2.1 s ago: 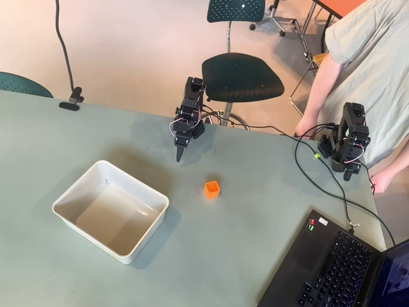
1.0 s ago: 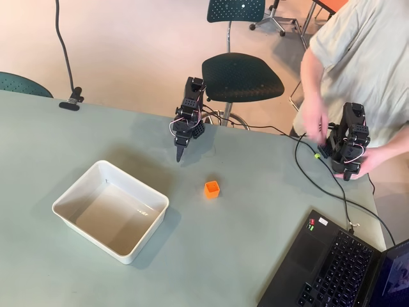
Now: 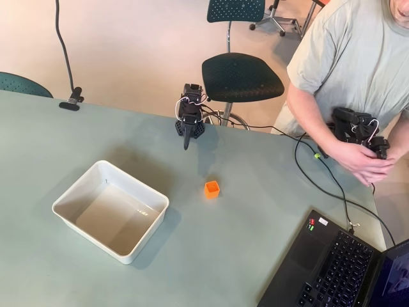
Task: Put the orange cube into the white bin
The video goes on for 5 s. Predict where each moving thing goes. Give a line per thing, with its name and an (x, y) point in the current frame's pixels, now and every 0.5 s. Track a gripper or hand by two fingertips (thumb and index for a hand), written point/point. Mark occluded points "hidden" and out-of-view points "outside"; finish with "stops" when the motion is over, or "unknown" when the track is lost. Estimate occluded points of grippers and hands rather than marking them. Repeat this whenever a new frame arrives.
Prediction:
black robot gripper: (185, 150)/(186, 148) (196, 139)/(196, 138) (201, 153)/(201, 151) (206, 167)/(206, 165) (212, 180)/(211, 179) (214, 186)/(212, 181) (217, 191)/(213, 184) (216, 195)/(213, 185) (215, 200)/(212, 187) (216, 202)/(212, 189) (213, 198)/(211, 189)
hand on the left: (376, 155)/(393, 163) (391, 148)/(408, 152) (393, 165)/(406, 171) (395, 182)/(404, 190) (396, 199)/(402, 209) (397, 201)/(404, 211) (398, 204)/(406, 213) (398, 207)/(406, 216) (395, 212)/(404, 222) (395, 213)/(401, 223) (393, 212)/(398, 221)
hand on the right: (377, 162)/(367, 179) (389, 157)/(380, 171) (384, 164)/(375, 174) (379, 170)/(370, 177) (374, 176)/(364, 180) (372, 176)/(363, 180) (370, 177)/(362, 180) (369, 179)/(360, 181) (370, 186)/(359, 185) (371, 190)/(360, 187) (372, 191)/(361, 187)

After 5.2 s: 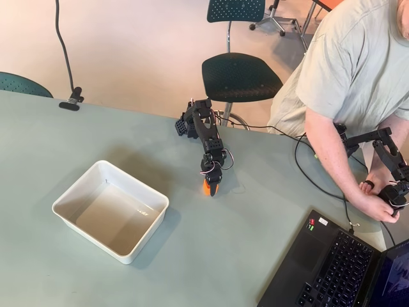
orange cube: (210, 187) (210, 186) (210, 185) (176, 183) (141, 180) (114, 185) (97, 203) (81, 220) stops
black robot gripper: (212, 196)/(211, 189) (212, 196)/(211, 189) (212, 194)/(211, 189) (174, 190)/(176, 185) (136, 186)/(142, 181) (122, 173)/(128, 172) (141, 149)/(146, 153) (160, 125)/(165, 134) (172, 135)/(176, 138) (174, 151)/(177, 151) (174, 156)/(177, 155)
hand on the left: (392, 212)/(396, 220) (392, 211)/(395, 219) (390, 210)/(393, 219) (374, 205)/(381, 216) (358, 199)/(369, 213) (355, 186)/(369, 202) (372, 165)/(389, 180) (390, 143)/(408, 157) (374, 144)/(390, 155) (357, 163)/(369, 174) (352, 169)/(362, 179)
hand on the right: (372, 191)/(361, 187) (372, 191)/(361, 187) (372, 191)/(360, 186) (366, 196)/(353, 199) (360, 202)/(346, 212) (364, 197)/(349, 209) (381, 173)/(368, 185) (399, 150)/(386, 160) (372, 158)/(355, 162) (359, 164)/(348, 172) (356, 168)/(346, 176)

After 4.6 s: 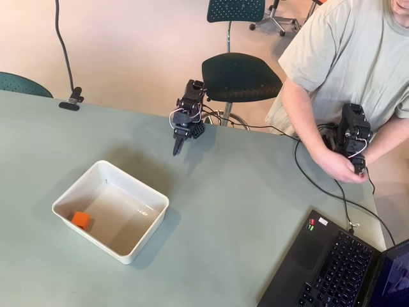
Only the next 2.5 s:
hand on the left: (354, 169)/(365, 179) (351, 169)/(361, 179) (348, 168)/(356, 180) (347, 168)/(354, 179) (344, 168)/(356, 183) (313, 140)/(317, 155)
hand on the right: (357, 165)/(348, 174) (355, 168)/(345, 177) (354, 171)/(342, 179) (352, 172)/(342, 180) (352, 173)/(342, 177) (365, 167)/(360, 177)

